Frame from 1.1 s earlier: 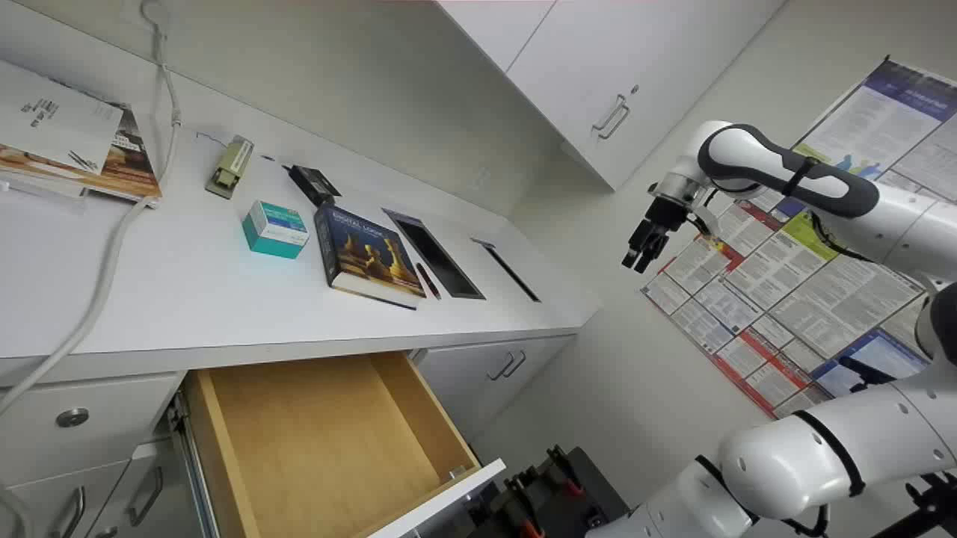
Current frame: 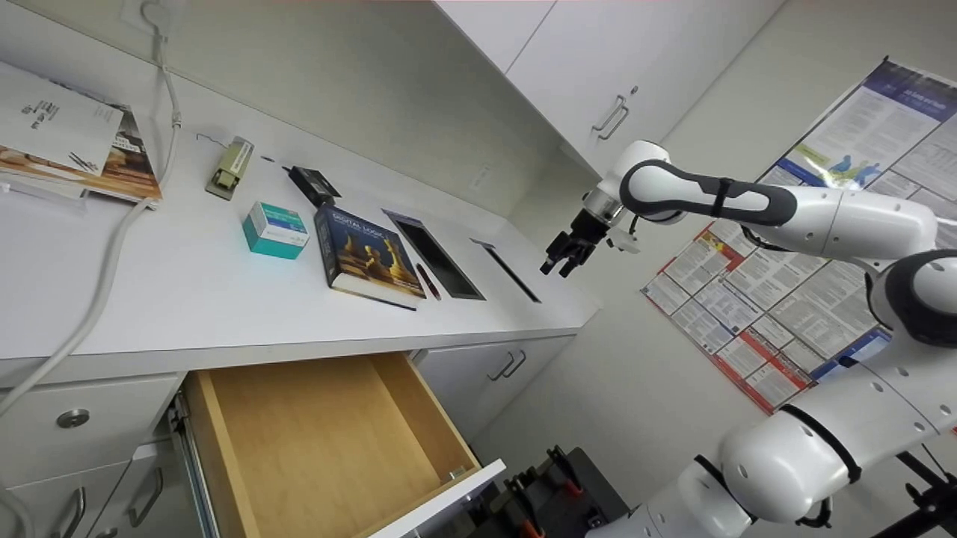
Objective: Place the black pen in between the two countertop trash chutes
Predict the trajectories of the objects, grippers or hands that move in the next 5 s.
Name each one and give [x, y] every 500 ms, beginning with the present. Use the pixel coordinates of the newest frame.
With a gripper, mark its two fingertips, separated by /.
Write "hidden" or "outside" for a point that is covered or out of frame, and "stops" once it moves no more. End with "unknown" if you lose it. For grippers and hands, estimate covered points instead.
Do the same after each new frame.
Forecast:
black pen: [428, 281] [428, 281] [428, 281] [428, 281] [428, 281] [428, 281] [428, 281] [428, 281] [431, 281] [464, 257] [486, 257]
gripper: [562, 274]/[545, 272] [554, 277]/[537, 275] [513, 278]/[495, 273] [477, 273]/[458, 269] [460, 268]/[440, 263] [457, 273]/[436, 269] [440, 280]/[418, 278] [428, 273]/[418, 272] [423, 271]/[419, 271] [460, 249]/[456, 248] [486, 252]/[481, 250]

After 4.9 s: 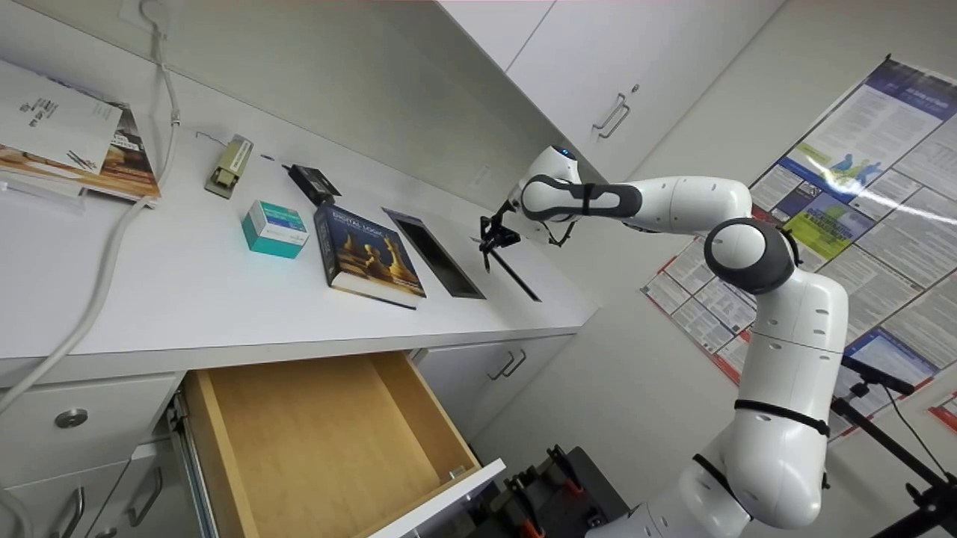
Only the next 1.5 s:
black pen: [486, 257] [489, 255] [508, 262] [503, 266]
gripper: [486, 251]/[481, 250] [490, 249]/[486, 247] [512, 262]/[508, 259] [506, 271]/[503, 268]

